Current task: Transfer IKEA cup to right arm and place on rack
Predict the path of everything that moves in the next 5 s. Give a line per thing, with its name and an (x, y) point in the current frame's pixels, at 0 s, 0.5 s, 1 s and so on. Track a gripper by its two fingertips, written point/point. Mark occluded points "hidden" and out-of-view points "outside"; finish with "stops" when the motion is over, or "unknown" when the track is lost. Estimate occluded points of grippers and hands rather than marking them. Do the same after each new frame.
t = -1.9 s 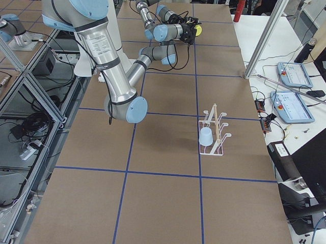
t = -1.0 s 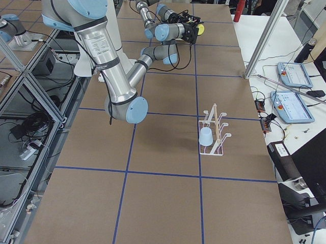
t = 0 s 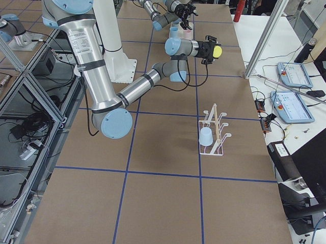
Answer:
yellow cup: (215, 52) (217, 77) (217, 98) (213, 105) (210, 112) (207, 117) (207, 118) (206, 118) (206, 119) stops
robot's left gripper: (192, 29)/(197, 16) (198, 20)/(203, 10) (197, 13)/(201, 7) stops
robot's right gripper: (220, 46)/(218, 58) (224, 72)/(222, 82) (224, 98)/(223, 107) (219, 107)/(217, 116) (215, 112)/(213, 120) (214, 114)/(212, 122) (214, 113)/(212, 121) (213, 115)/(212, 122) (213, 116)/(212, 124) stops

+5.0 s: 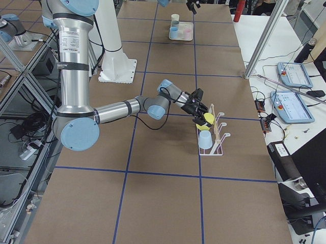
robot's left gripper: (196, 14)/(199, 8) (196, 14)/(199, 8) (196, 14)/(199, 8) (194, 14)/(195, 11) (189, 11)/(188, 12) (187, 12)/(185, 16) (190, 16)/(188, 21) (192, 20)/(190, 24) (191, 25)/(188, 29) (189, 27)/(187, 31) (189, 29)/(187, 31)
robot's right gripper: (212, 118)/(211, 126) (212, 117)/(210, 126) (212, 112)/(211, 122) (209, 98)/(209, 110) (204, 86)/(204, 98) (202, 67)/(200, 81) (205, 55)/(200, 69) stops

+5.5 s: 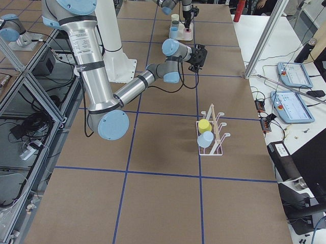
pink cup: (187, 34) (189, 31) (195, 25) (205, 23) (208, 26) (207, 24) (205, 24) (202, 24) (200, 26) (198, 29) (196, 31)
robot's left gripper: (188, 30)/(187, 31) (189, 29)/(188, 29) (195, 21)/(195, 21) (203, 20)/(203, 20) (205, 26)/(205, 26) (204, 28)/(204, 28) (201, 24)/(201, 24) (198, 26)/(198, 26) (194, 30)/(194, 30) (192, 31)/(192, 31) (191, 33)/(191, 33)
robot's right gripper: (206, 54)/(201, 68) (206, 53)/(201, 68) (206, 52)/(201, 66) (206, 49)/(202, 64) (207, 44)/(203, 59) (205, 32)/(200, 47) (201, 23)/(197, 38) stops

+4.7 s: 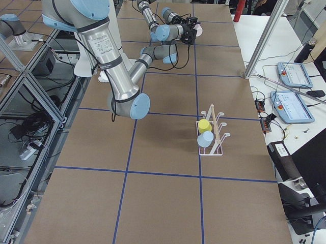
pink cup: (197, 30) (196, 31) (196, 31) (197, 31) (201, 41) (205, 50) (207, 65) (209, 83) (211, 101) (206, 104) (204, 107)
robot's left gripper: (191, 32)/(191, 32) (190, 34)/(191, 33) (190, 35)/(190, 34) (186, 39)/(192, 27) (185, 38)/(192, 25) (186, 40)/(192, 28) (189, 38)/(194, 28) (192, 31)/(195, 22) (193, 27)/(196, 20) stops
robot's right gripper: (199, 23)/(195, 37) (199, 23)/(195, 37) (200, 25)/(196, 35) (200, 25)/(197, 35) (205, 27)/(202, 38) (210, 41)/(208, 52) (212, 64)/(211, 75) (220, 82)/(218, 91) (216, 97)/(214, 106) (211, 103)/(209, 111) (208, 103)/(206, 111)

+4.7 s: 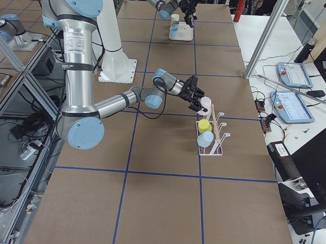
pink cup: (204, 106) (203, 107) (202, 109) (201, 111) (201, 116) stops
robot's left gripper: (192, 27)/(196, 20) (192, 27)/(196, 20) (192, 27)/(196, 20) (193, 27)/(196, 20) (193, 27)/(196, 19) (196, 19)/(197, 15) (193, 8)/(192, 7) (186, 4)/(183, 7) (182, 5)/(179, 9) (182, 6)/(179, 11) (181, 8)/(178, 13)
robot's right gripper: (209, 102)/(207, 111) (207, 104)/(205, 112) (206, 106)/(204, 114) (206, 105)/(204, 115) (205, 101)/(203, 112) (201, 87)/(199, 99) (195, 77)/(195, 89) (194, 73)/(193, 86) stops

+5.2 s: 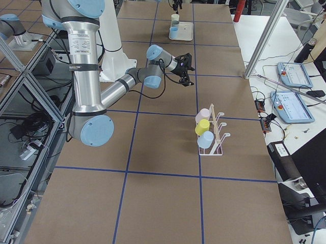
cream cup: (175, 20) (175, 20) (175, 20) (175, 20) (176, 18) (181, 14) (194, 7) (205, 2) (210, 9) (208, 16) (205, 19)
robot's left gripper: (181, 9)/(177, 14) (180, 11)/(176, 15) (179, 13)/(176, 17) (177, 16)/(176, 17) (177, 16)/(177, 16) (181, 11)/(181, 11) (195, 1)/(195, 1) outside (208, 7)/(208, 7) (206, 18)/(206, 18) (203, 21)/(204, 20)
robot's right gripper: (194, 71)/(193, 84) (194, 71)/(193, 84) (194, 71)/(193, 84) (194, 71)/(193, 84) (194, 70)/(193, 83) (194, 69)/(194, 83) (194, 68)/(194, 81) (197, 63)/(195, 77) (199, 57)/(196, 71) (200, 49)/(197, 63) (200, 43)/(196, 57)

